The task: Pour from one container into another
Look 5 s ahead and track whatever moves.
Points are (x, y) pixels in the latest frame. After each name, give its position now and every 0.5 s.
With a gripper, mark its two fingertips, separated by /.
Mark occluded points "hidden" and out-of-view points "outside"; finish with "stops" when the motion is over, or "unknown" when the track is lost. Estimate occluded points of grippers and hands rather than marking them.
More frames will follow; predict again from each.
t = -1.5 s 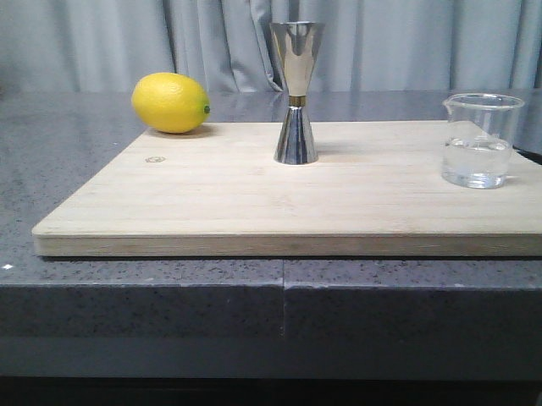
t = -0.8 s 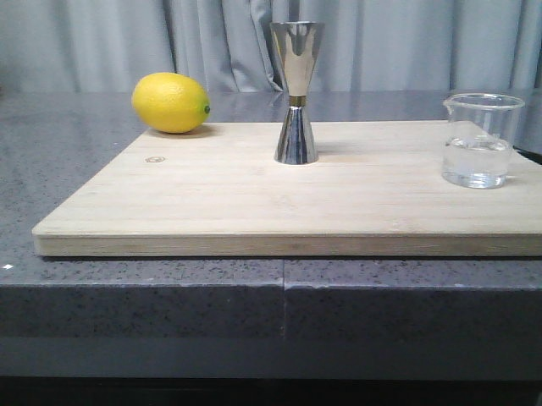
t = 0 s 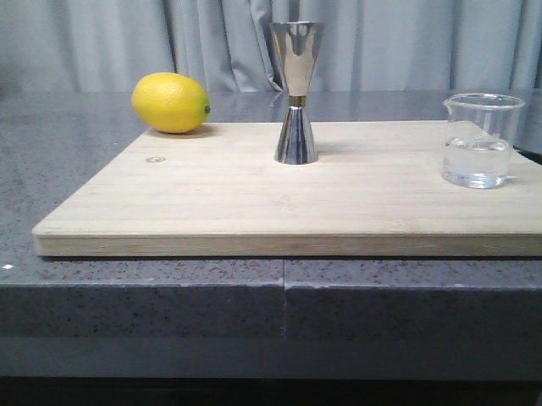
robot's left gripper: outside outside outside outside outside outside (158, 36)/(221, 46) (210, 73)/(273, 87) (254, 95)/(317, 105) (279, 90)/(342, 96) (289, 99)/(352, 104)
robot's right gripper: outside outside outside outside outside outside outside outside outside (539, 145)/outside (487, 165)/outside

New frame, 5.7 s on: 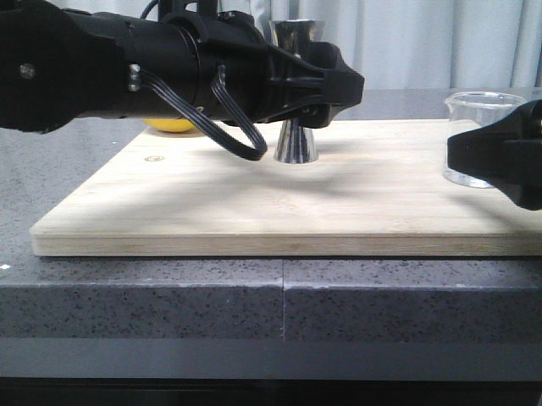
steel double-cone jigger: (296, 92) (296, 92) (297, 92) (301, 93) (306, 91) (311, 90) (319, 90) (323, 91) (325, 91) (327, 92) (335, 95)
small glass beaker: (480, 140) (480, 140) (480, 140) (480, 140) (480, 140) (480, 140) (480, 140) (478, 140) (474, 140) (475, 126) (475, 60)
robot's left gripper: (299, 86)/(361, 88) (300, 102)/(361, 106) (309, 106)/(354, 109) (318, 106)/(344, 108) (323, 104)/(339, 105) (334, 100)/(348, 102) (338, 101)/(352, 102) (343, 101)/(357, 103) (345, 102)/(358, 104) (345, 102)/(359, 104) (357, 106)/(371, 108)
robot's right gripper: (458, 146)/(522, 137) (452, 138)/(516, 129) (451, 135)/(516, 126) (451, 135)/(516, 126) (451, 135)/(516, 126) (436, 148)/(498, 138) (431, 138)/(493, 129) (432, 152)/(480, 144) (435, 151)/(478, 144) (438, 150)/(481, 143) (435, 65)/(480, 58)

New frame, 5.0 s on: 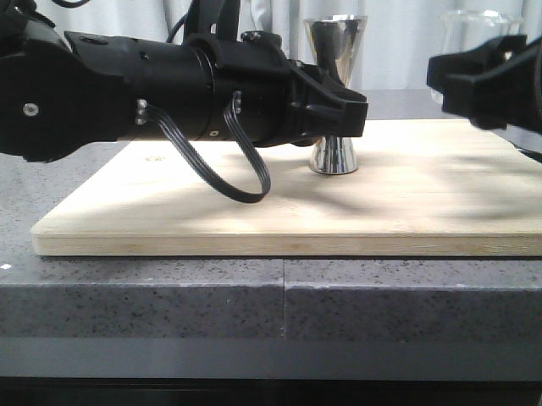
steel double-cone jigger: (335, 95) (343, 80) (350, 66) (355, 69) (362, 75) (362, 75) (352, 74) (345, 73) stops
robot's left gripper: (357, 106)/(371, 108) (368, 62)/(382, 63) (375, 79)/(390, 80) (383, 87)/(397, 89) (386, 92)/(401, 94) (387, 92)/(401, 94) (374, 91)/(388, 93) (364, 89)/(377, 91) stops
robot's right gripper: (435, 65)/(480, 58) outside outside outside outside outside outside outside outside outside outside

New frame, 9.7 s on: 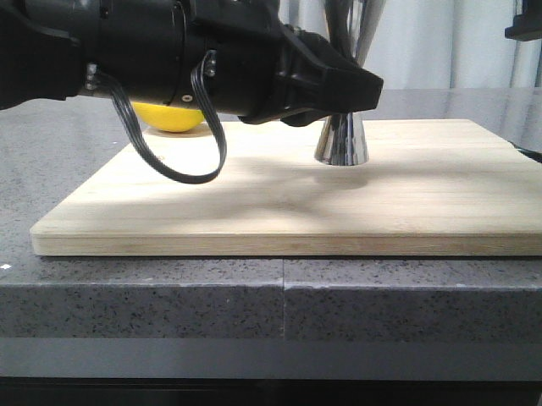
small glass beaker: hidden hidden hidden hidden hidden hidden hidden hidden hidden (464, 6) (458, 50)
robot's right gripper: outside outside outside outside outside outside outside outside outside outside (429, 78)/(468, 64)

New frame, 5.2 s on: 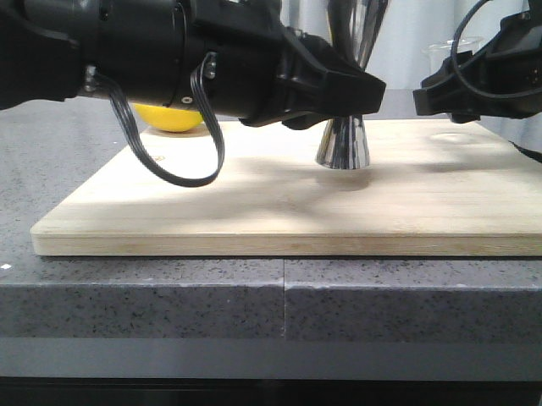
steel double-cone jigger: (351, 74) (351, 74) (351, 74) (351, 74) (351, 74) (351, 74) (351, 74) (351, 74) (351, 74) (312, 68) (272, 62)
small glass beaker: (454, 79) (442, 96) (433, 108) stops
robot's left gripper: (375, 93)/(388, 95) (375, 93)/(388, 95) (375, 93)/(388, 95) (375, 93)/(388, 95) (375, 93)/(388, 95) (375, 93)/(388, 95) (375, 93)/(388, 95) (375, 93)/(388, 95) (375, 93)/(388, 95) (333, 85)/(344, 87) (289, 76)/(299, 78)
robot's right gripper: (426, 89)/(464, 76) (415, 109)/(451, 97) (411, 119)/(447, 107) (411, 117)/(447, 105) (409, 114)/(450, 100) (398, 91)/(441, 77) (400, 85)/(443, 71) (406, 75)/(450, 62) (414, 11)/outside outside outside

